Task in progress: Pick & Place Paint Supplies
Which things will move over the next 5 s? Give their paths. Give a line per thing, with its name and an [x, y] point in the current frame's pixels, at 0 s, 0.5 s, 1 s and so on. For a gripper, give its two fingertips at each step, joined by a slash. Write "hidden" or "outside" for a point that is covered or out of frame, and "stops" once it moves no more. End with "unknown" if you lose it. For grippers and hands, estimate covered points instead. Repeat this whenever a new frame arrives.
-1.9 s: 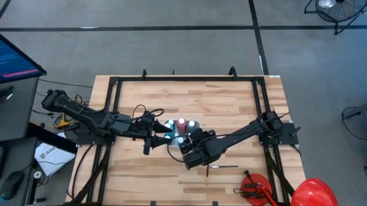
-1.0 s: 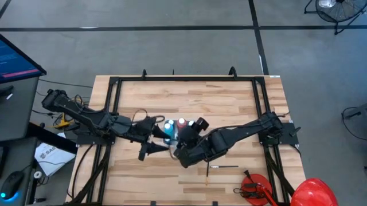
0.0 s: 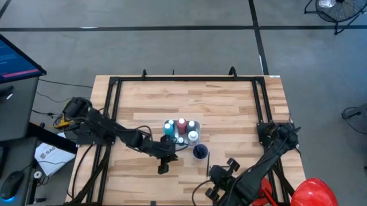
white plastic tray: [182, 134] [182, 134] [182, 133] [183, 131] [183, 127] stops
large turquoise paint bottle: [169, 131] [169, 127] [169, 123] [170, 120] stops
red paint bottle: [182, 126] [182, 125] [182, 124] [183, 122] [183, 118] stops
dark grey paint bottle: [192, 128] [192, 127] [192, 127] [192, 123] [193, 118] stops
white paint bottle: [193, 138] [192, 138] [192, 137] [194, 133] [194, 127] stops
small navy paint bottle: [171, 125] [173, 124] [176, 123] [177, 121] [176, 118] stops
small green paint bottle: [181, 141] [181, 141] [181, 140] [181, 138] hidden hidden [183, 132] stops
robot's left gripper: [178, 157]/[178, 159] [179, 151]/[179, 151] [179, 147]/[179, 147] [181, 140]/[181, 140] [185, 138]/[185, 138] [187, 136]/[187, 136] [189, 132]/[189, 132] [186, 145]/[186, 146] [177, 168]/[177, 169] [180, 176]/[180, 176] [181, 175]/[181, 175]
robot's right gripper: [212, 172]/[212, 172] [218, 165]/[218, 165] [217, 155]/[217, 155] [220, 152]/[220, 152] [220, 152]/[220, 152] [221, 153]/[221, 153] [221, 156]/[221, 156] [214, 169]/[214, 169] [215, 180]/[215, 180] [217, 177]/[217, 177] [214, 172]/[215, 166]

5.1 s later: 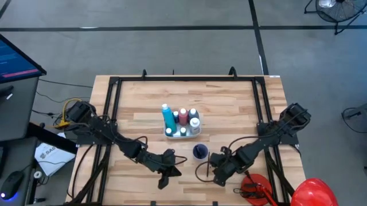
robot's left gripper: [181, 175]/[181, 175] [178, 177]/[178, 177] [178, 177]/[178, 177] [177, 178]/[177, 178] [177, 177]/[177, 178] [177, 177]/[177, 177] [177, 177]/[177, 177] [177, 177]/[177, 177] [179, 173]/[179, 174] [180, 167]/[180, 167] [171, 165]/[171, 165]
robot's right gripper: [213, 171]/[215, 164] [213, 170]/[215, 162] [213, 171]/[215, 164] [214, 173]/[216, 168] [216, 175]/[217, 170] [218, 174]/[218, 168] [219, 173]/[219, 171] [217, 173]/[217, 173] [210, 177]/[210, 177] [193, 173]/[193, 173] [184, 143]/[184, 143]

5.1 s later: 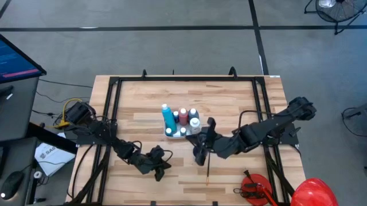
robot's left gripper: [171, 166]/[171, 166] [171, 172]/[171, 172] [170, 170]/[170, 170] [171, 166]/[171, 166] [171, 165]/[171, 165] [171, 165]/[171, 165] [172, 162]/[172, 162] [173, 154]/[173, 154] [169, 171]/[169, 171] [171, 165]/[171, 165] [171, 166]/[171, 166]
robot's right gripper: [186, 138]/[186, 138] [197, 133]/[197, 133] [199, 138]/[199, 138] [200, 138]/[201, 137] [199, 139]/[201, 137] [199, 169]/[199, 165] [212, 189]/[212, 186] [224, 193]/[222, 189] [220, 177]/[218, 174] [213, 173]/[211, 170] [215, 185]/[210, 180]

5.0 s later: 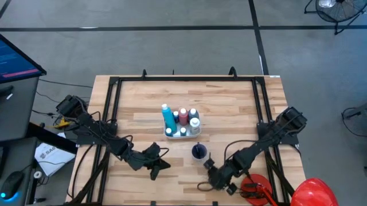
paintbrush with gold ferrule: [209, 169] [209, 169] [209, 169] [209, 169] hidden hidden hidden hidden [194, 147] stops
robot's right gripper: [215, 185]/[210, 180] [212, 185]/[204, 178] [213, 187]/[207, 182] [211, 185]/[209, 182] [209, 181]/[209, 181] [204, 180]/[204, 180] [195, 177]/[195, 177] [183, 159]/[183, 159] [192, 142]/[192, 142] [194, 141]/[194, 141] [193, 141]/[193, 139]

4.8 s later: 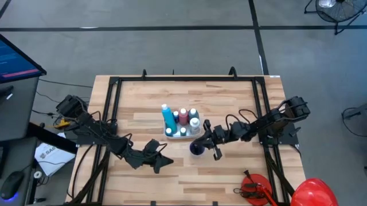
large turquoise paint bottle: [169, 118] [169, 118] [169, 118] [169, 118] [169, 118] [169, 119] [170, 120] [173, 124] [177, 124] [177, 125] [173, 121]
robot's left gripper: [174, 161]/[174, 161] [174, 161]/[174, 161] [171, 138]/[171, 138] [156, 112]/[156, 112] [157, 109]/[158, 110] [165, 104]/[168, 106] [169, 107]/[171, 109] [171, 113]/[172, 115] [175, 113]/[175, 115] [177, 114]/[178, 116] [174, 109]/[176, 112]
robot's right gripper: [193, 142]/[193, 142] [194, 142]/[192, 136] [196, 140]/[193, 134] [198, 138]/[195, 133] [197, 134]/[194, 130] stops

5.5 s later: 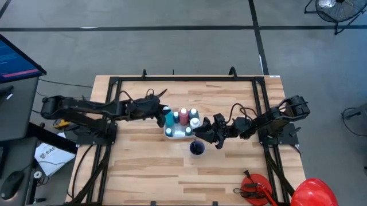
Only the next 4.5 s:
robot's left gripper: [168, 107]/[171, 109] [169, 108]/[172, 111] [169, 107]/[172, 112] [169, 107]/[175, 116] [167, 98]/[174, 106] [165, 90]/[169, 96] [168, 95]/[169, 97] [168, 94]/[168, 94] [170, 92]/[170, 92] [173, 92]/[173, 92]
robot's right gripper: [195, 134]/[192, 130] [195, 134]/[192, 131] [194, 134]/[192, 131] [194, 135]/[192, 132] [195, 132]/[193, 129] [203, 109]/[203, 109] [211, 108]/[211, 108] [225, 114]/[225, 114] [240, 114]/[240, 114] [232, 119]/[232, 119]

